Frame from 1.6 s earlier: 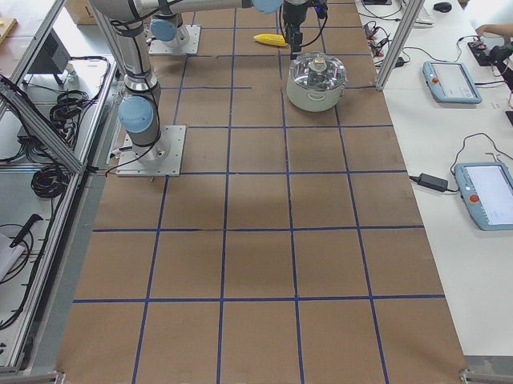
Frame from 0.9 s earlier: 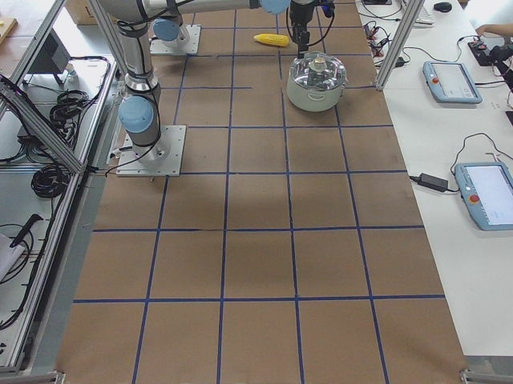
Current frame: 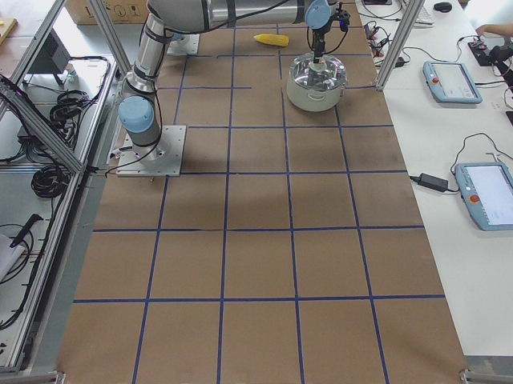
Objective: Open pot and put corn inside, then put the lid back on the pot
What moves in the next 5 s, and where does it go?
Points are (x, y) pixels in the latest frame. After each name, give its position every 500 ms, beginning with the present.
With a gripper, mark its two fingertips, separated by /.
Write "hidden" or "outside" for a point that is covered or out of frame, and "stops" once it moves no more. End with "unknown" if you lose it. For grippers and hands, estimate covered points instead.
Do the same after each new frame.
glass pot lid: (318, 71) (318, 71) (318, 71) (321, 68) (325, 64) (322, 78) (320, 93) (318, 105) (314, 109) (310, 113) (313, 109)
right gripper: (317, 63)/(316, 54) (318, 65)/(317, 57) (319, 67)/(319, 60) (322, 64)/(322, 58) (326, 59)/(325, 54) (325, 74)/(324, 69) (323, 89)/(323, 84) (321, 102)/(321, 97) (316, 106)/(316, 101) (311, 111)/(311, 105) (314, 106)/(314, 100)
left gripper: outside outside (273, 43)/(273, 35) (275, 43)/(275, 36) (277, 43)/(277, 38) (286, 42)/(286, 36) (295, 41)/(295, 35) (304, 42)/(304, 37) (312, 59)/(312, 53) (320, 75)/(320, 70) (318, 67)/(318, 60)

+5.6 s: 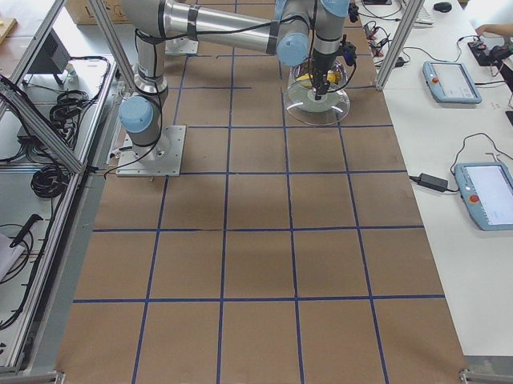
glass pot lid: (317, 102) (318, 87) (319, 74) stops
right gripper: (318, 99)/(318, 94) (319, 84)/(319, 79) (320, 71)/(320, 65) (321, 67)/(321, 62) (321, 67)/(321, 62) (320, 68)/(320, 62) (319, 69)/(319, 62) (318, 70)/(318, 60) (311, 69)/(311, 60) (304, 69)/(304, 59) (299, 68)/(298, 58)

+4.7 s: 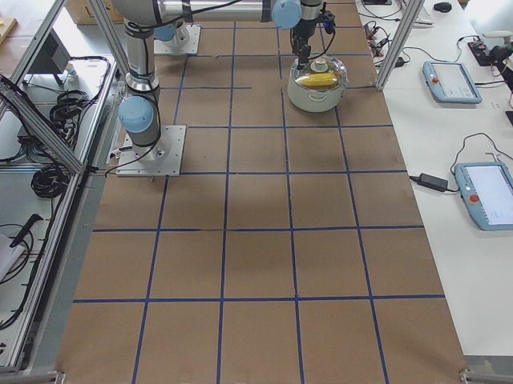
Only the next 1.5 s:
right gripper: (301, 69)/(301, 59) (297, 67)/(296, 58) (293, 65)/(292, 56) (289, 64)/(289, 54)

